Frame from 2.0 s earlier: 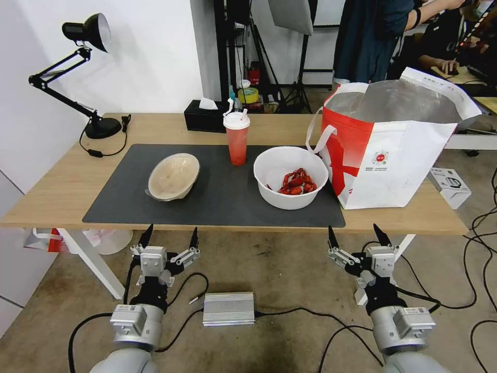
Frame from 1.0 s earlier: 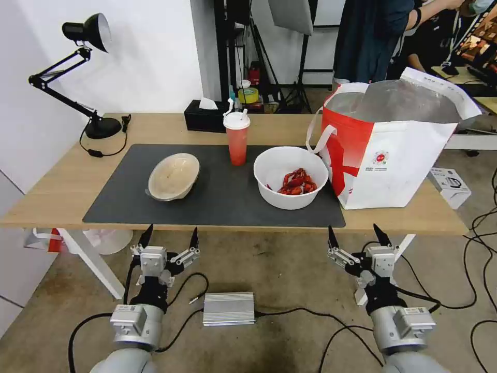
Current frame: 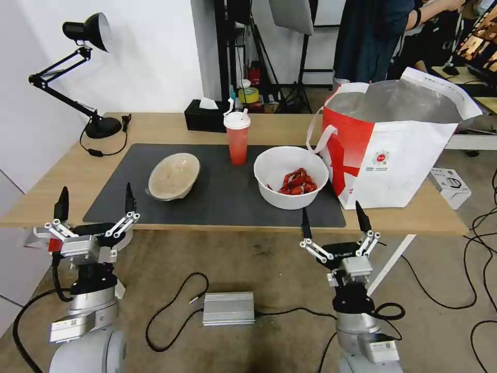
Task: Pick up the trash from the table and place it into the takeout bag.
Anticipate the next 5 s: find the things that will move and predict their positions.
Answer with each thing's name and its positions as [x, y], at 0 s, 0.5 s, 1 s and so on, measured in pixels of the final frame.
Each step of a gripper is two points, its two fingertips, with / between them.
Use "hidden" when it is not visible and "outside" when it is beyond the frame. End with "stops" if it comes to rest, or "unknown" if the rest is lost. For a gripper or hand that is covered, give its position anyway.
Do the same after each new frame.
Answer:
robot's left gripper: [57, 191]/[118, 187] [62, 192]/[122, 189] [73, 192]/[132, 192] [84, 195]/[140, 197] [85, 195]/[141, 197] [87, 195]/[142, 197] [90, 197]/[144, 199] [93, 198]/[146, 200] [95, 200]/[148, 201] [100, 202]/[152, 205] [104, 204]/[155, 207]
robot's right gripper: [349, 206]/[299, 212] [349, 207]/[299, 214] [354, 202]/[303, 209] [349, 198]/[298, 206] [346, 194]/[296, 204] [341, 183]/[291, 195] [337, 172]/[289, 185] [331, 162]/[286, 176] [319, 162]/[278, 178] [301, 158]/[266, 177] [286, 155]/[254, 176]

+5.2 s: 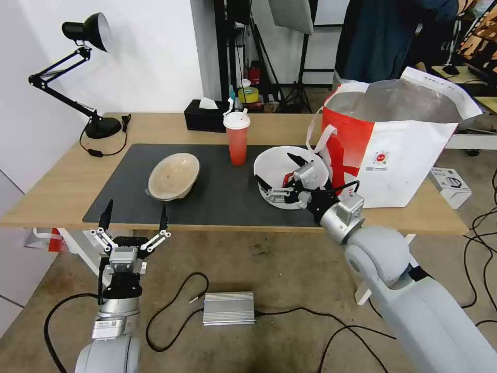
robot's right gripper: [281, 158]/[251, 178] [277, 161]/[248, 182] [277, 167]/[249, 187] [275, 171]/[248, 191] [275, 174]/[248, 194] [273, 177]/[249, 196] [264, 184]/[254, 192] [261, 191]/[260, 191] [260, 192]/[260, 192] [258, 190]/[257, 190] [256, 184]/[255, 184]

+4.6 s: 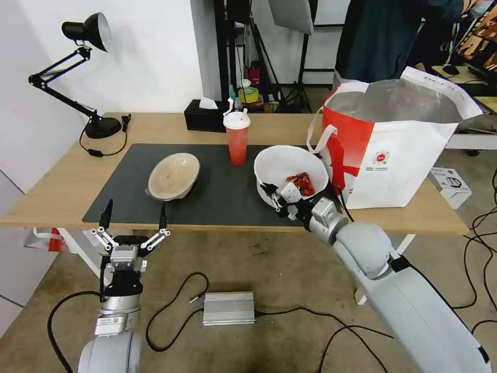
white plastic bowl with crayfish shells: [290, 177] [288, 176] [284, 174] [279, 171] [276, 163] [273, 153] [270, 143] [271, 132] [273, 121] [276, 111] [281, 101]
robot's left gripper: [104, 204]/[154, 207] [104, 204]/[154, 207] [105, 204]/[155, 206] [106, 204]/[156, 207] [108, 203]/[158, 206] [111, 203]/[160, 207] stops
robot's right gripper: [257, 188]/[256, 188] [256, 183]/[255, 183] [255, 175]/[255, 176] [254, 168]/[254, 168] [255, 160]/[254, 161] [253, 148]/[253, 149] [254, 137]/[254, 137] [260, 124]/[260, 125] [263, 115]/[262, 116] [269, 106]/[268, 106] [275, 94]/[275, 94]

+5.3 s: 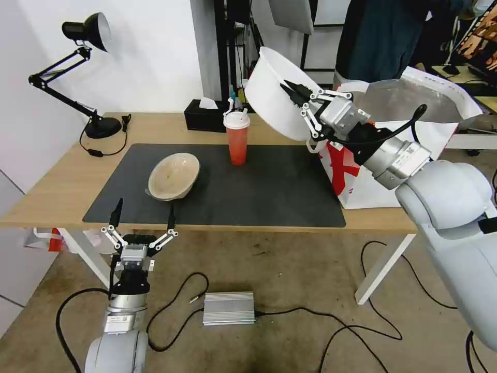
white plastic bowl with crayfish shells: [284, 95] [295, 83] [309, 70] [319, 67] [327, 62] [334, 62] [346, 71] [356, 83] [360, 91] [368, 95] [373, 102]
robot's right gripper: [279, 86]/[279, 87] [290, 74]/[290, 74] [303, 60]/[302, 60] [310, 58]/[309, 59] [319, 53]/[318, 54] [328, 47]/[328, 48] [339, 61]/[338, 62] [342, 79]/[341, 80] [347, 86]/[346, 87] [355, 90]/[355, 90] [358, 94]/[357, 95]

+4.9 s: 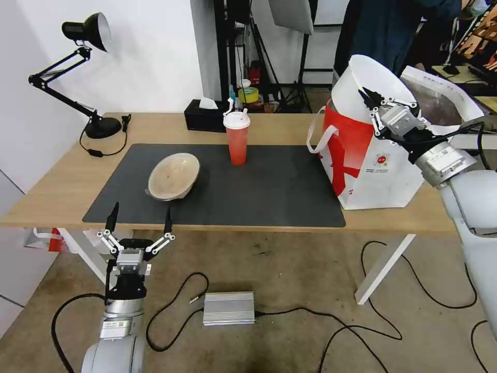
white plastic bowl with crayfish shells: [373, 97] [372, 119] [371, 141] [371, 146] stops
robot's left gripper: [110, 207]/[160, 211] [110, 207]/[159, 211] [109, 208]/[158, 212] [108, 208]/[158, 211] [108, 207]/[157, 211] [107, 207]/[157, 211] [107, 207]/[158, 210] [103, 207]/[155, 209] [103, 206]/[155, 208] [97, 203]/[151, 204] [96, 201]/[150, 203]
robot's right gripper: [357, 93]/[357, 94] [362, 97]/[362, 98] [371, 93]/[357, 106] [384, 83]/[348, 115] [387, 68]/[343, 105] [387, 68]/[336, 103] [372, 122]/[321, 141] [364, 156]/[313, 168] [363, 171]/[311, 180] [367, 177]/[313, 186] [363, 184]/[309, 192]

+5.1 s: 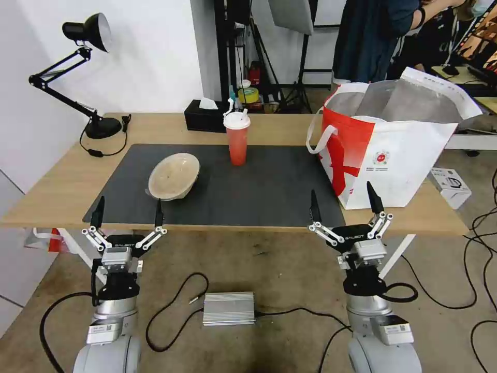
robot's left gripper: [95, 201]/[150, 203] [96, 202]/[150, 203] [98, 202]/[152, 204] [100, 204]/[153, 206] [102, 205]/[156, 209] [103, 206]/[156, 210] [104, 206]/[157, 210] [106, 207]/[158, 211] [108, 208]/[160, 212] stops
robot's right gripper: [361, 186]/[308, 194] [356, 195]/[305, 203] [355, 190]/[305, 198] [346, 182]/[298, 193] [328, 176]/[285, 191] [322, 168]/[283, 183] [309, 163]/[273, 180] [299, 157]/[265, 174] [294, 149]/[261, 167] [284, 149]/[253, 167] [278, 148]/[248, 165]

